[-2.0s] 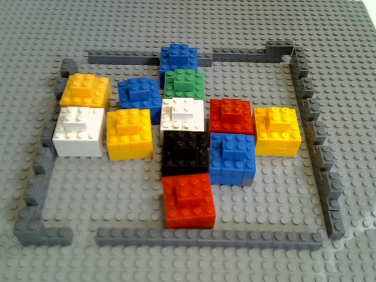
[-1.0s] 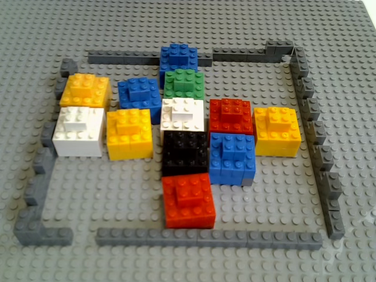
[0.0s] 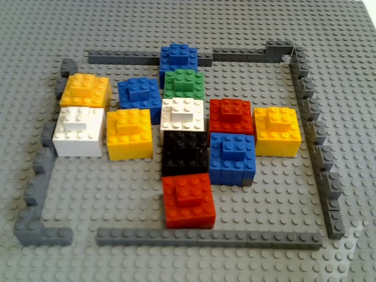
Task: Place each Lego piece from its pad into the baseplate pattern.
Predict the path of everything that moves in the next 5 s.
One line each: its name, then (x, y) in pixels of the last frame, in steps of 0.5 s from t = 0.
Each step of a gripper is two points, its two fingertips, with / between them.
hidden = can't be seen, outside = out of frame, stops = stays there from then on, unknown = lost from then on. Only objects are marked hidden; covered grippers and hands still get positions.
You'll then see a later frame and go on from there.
green Lego block: hidden hidden hidden hidden hidden hidden hidden hidden (1, 182) (25, 121) (56, 50)
black Lego block: hidden hidden hidden hidden hidden hidden hidden hidden hidden (337, 159) (308, 164)
left gripper: outside outside outside outside outside outside outside outside outside (11, 52)/(38, 61) (26, 27)/(56, 31)
right gripper: outside outside outside outside outside outside outside outside outside (326, 146)/(362, 145) (296, 152)/(330, 152)

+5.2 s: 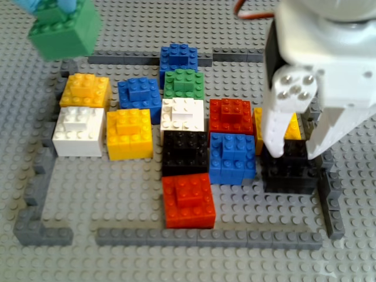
green Lego block: (66, 29) (67, 23) (77, 27) (86, 40) (88, 50) (91, 60) (92, 66) stops
black Lego block: (289, 167) (286, 164) (282, 160) (280, 161) stops
left gripper: (36, 11)/(68, 11) (41, 8)/(71, 9) (55, 13)/(85, 16) (67, 26)/(96, 30) (71, 37)/(99, 41) (75, 47)/(102, 53) (77, 54)/(104, 59) (76, 45)/(122, 49) (57, 62)/(116, 76) (48, 69)/(89, 93) (73, 25)/(94, 39)
right gripper: (277, 156)/(309, 157) (273, 154)/(305, 155) (269, 149)/(300, 150) (267, 150)/(297, 151) outside outside outside outside outside outside outside

